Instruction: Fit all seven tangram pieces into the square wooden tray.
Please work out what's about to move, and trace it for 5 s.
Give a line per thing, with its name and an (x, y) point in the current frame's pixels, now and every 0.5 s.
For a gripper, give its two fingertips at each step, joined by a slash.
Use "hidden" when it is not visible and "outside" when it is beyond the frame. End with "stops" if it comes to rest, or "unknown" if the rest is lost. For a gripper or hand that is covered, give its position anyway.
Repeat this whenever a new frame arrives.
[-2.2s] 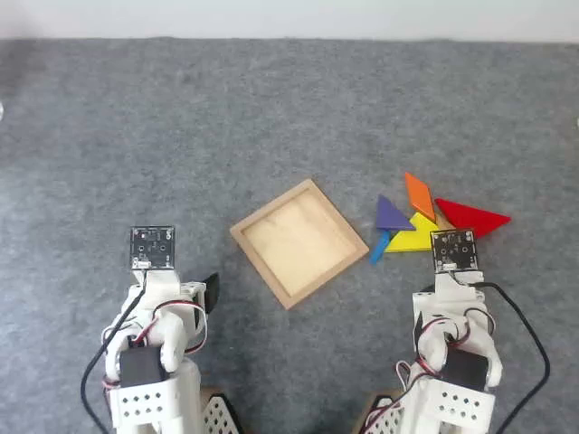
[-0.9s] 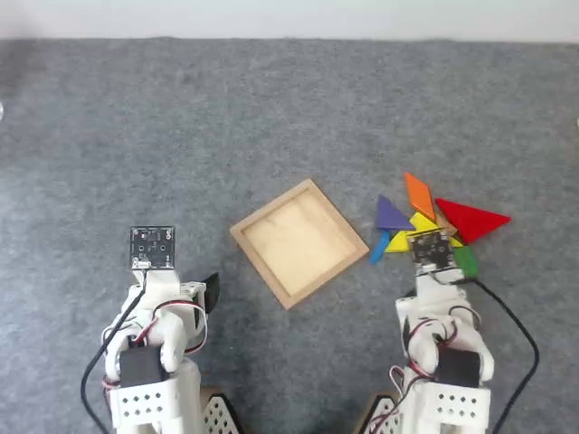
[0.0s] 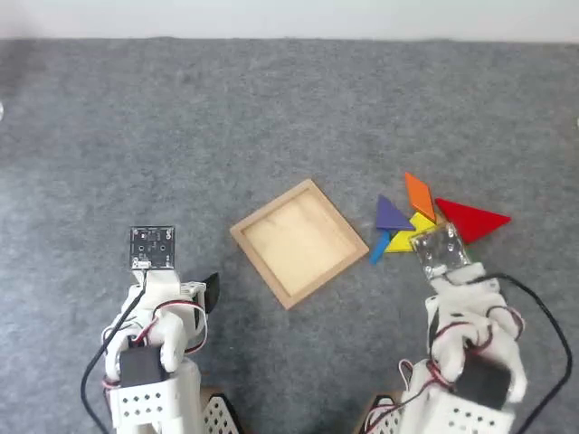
red triangle tangram piece: (471, 220) (471, 220) (471, 220) (471, 220) (471, 220) (473, 217) (475, 212) (474, 211) hidden hidden (473, 202)
right gripper: (445, 294)/(457, 289) (480, 240)/(499, 222) (482, 256)/(502, 224) (484, 245)/(498, 211) (485, 238)/(490, 205) (482, 234)/(487, 209) (478, 227)/(483, 210) (474, 225)/(481, 209) (472, 226)/(479, 210) (470, 226)/(478, 211) (483, 218)/(491, 203)

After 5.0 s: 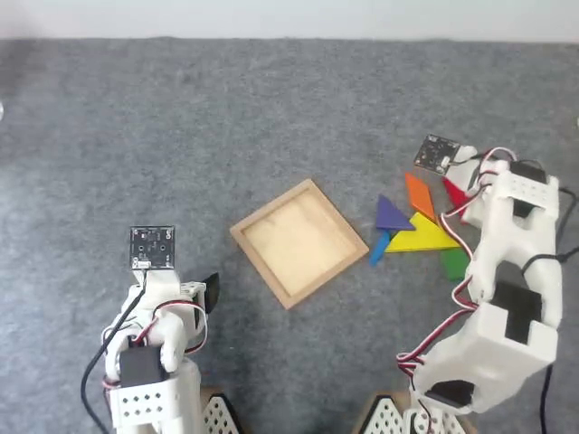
right gripper: (483, 218)/(491, 203) (481, 223)/(489, 208) (469, 220)/(477, 204) (480, 224)/(489, 207) (472, 226)/(484, 204) (473, 227)/(491, 200) (467, 223)/(489, 197) (456, 218)/(481, 193) (458, 216)/(484, 191) (466, 216)/(489, 190) (471, 219)/(491, 192)

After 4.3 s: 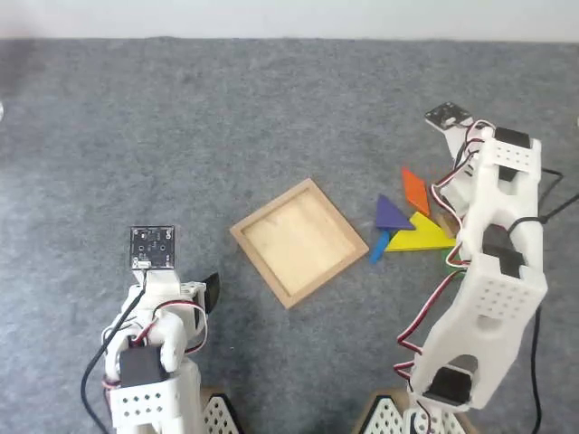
red triangle tangram piece: hidden hidden (471, 203) (472, 204) (472, 207) (472, 207) (471, 207) (465, 203) (460, 199) (455, 194) (452, 192)
right gripper: (464, 215)/(489, 190) (469, 218)/(490, 191) (474, 221)/(492, 192) (473, 220)/(491, 193) (461, 216)/(484, 191) (457, 215)/(482, 192) (455, 211)/(481, 194) (455, 205)/(480, 193) (448, 194)/(476, 187) (442, 183)/(473, 182) (440, 177)/(472, 178)

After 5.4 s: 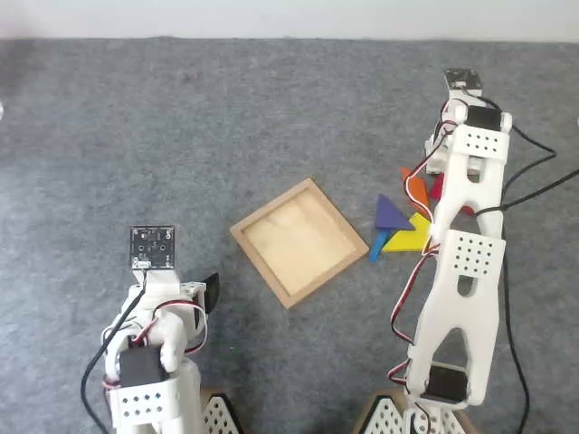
red triangle tangram piece: (452, 193) (452, 201) (457, 206) (464, 205) (468, 202) (472, 195) (437, 186) (340, 185) (290, 211) (289, 226) (304, 242)
right gripper: (443, 177)/(476, 179) (441, 177)/(470, 166) (437, 205)/(460, 180) (450, 211)/(470, 184) (456, 206)/(471, 186) (462, 195)/(473, 183) (427, 180)/(439, 172) (332, 172)/(346, 169) (287, 198)/(301, 202) (287, 212)/(301, 219) (303, 226)/(317, 234)

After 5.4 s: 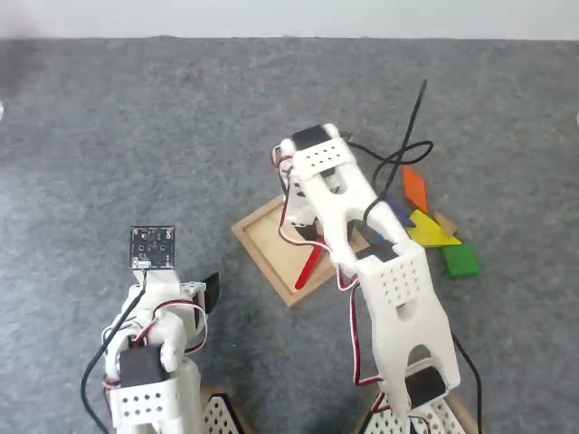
right gripper: (315, 238)/(330, 245) (316, 235)/(345, 244) (300, 203)/(332, 205) (279, 225)/(312, 219) (286, 253)/(315, 243) (295, 254)/(318, 245) (301, 248)/(319, 241) (307, 247)/(321, 241) (312, 266)/(324, 259) (317, 281)/(326, 274) (318, 282)/(327, 275)

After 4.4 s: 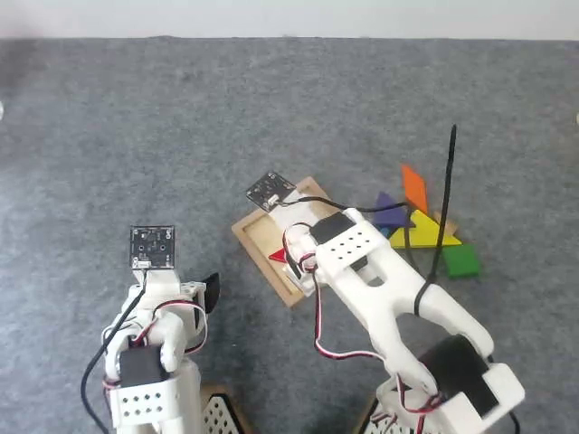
red triangle tangram piece: (312, 250) (312, 250) (312, 250) (312, 250) (312, 250) (309, 247) (295, 227) (283, 211) stops
right gripper: (317, 281)/(326, 274) (318, 282)/(327, 275) (322, 282)/(331, 275) (328, 283)/(337, 276) (325, 275)/(334, 268) (310, 268)/(319, 261) (293, 245)/(303, 237) (285, 226)/(294, 219) (305, 216)/(314, 208) (383, 214)/(392, 204) (427, 224)/(435, 213)

